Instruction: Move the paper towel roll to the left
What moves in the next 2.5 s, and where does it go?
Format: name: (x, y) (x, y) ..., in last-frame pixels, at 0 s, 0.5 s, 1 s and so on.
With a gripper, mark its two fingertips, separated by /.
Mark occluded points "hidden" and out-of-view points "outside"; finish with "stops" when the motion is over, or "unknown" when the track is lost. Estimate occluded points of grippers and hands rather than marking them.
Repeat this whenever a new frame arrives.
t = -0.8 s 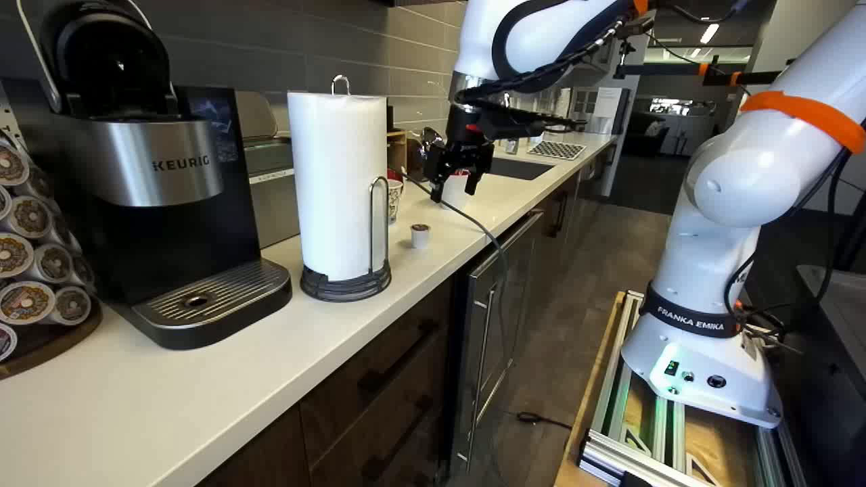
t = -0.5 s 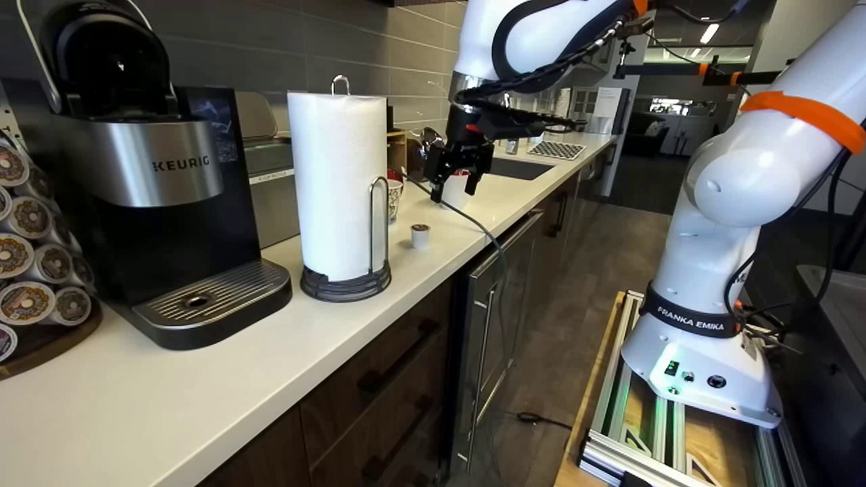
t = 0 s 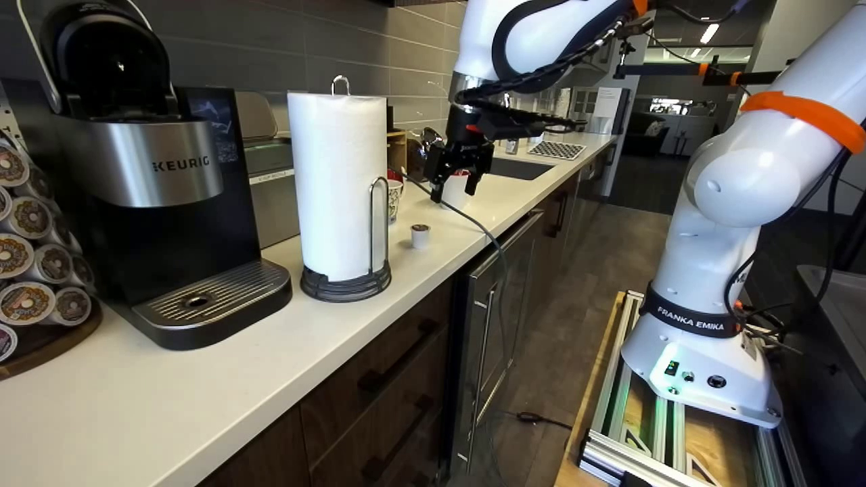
gripper: (468, 194)/(437, 201) (463, 189)/(432, 196) (458, 136)/(427, 142) (442, 74)/(414, 75) (406, 41)/(393, 46) (392, 41)/(384, 47)

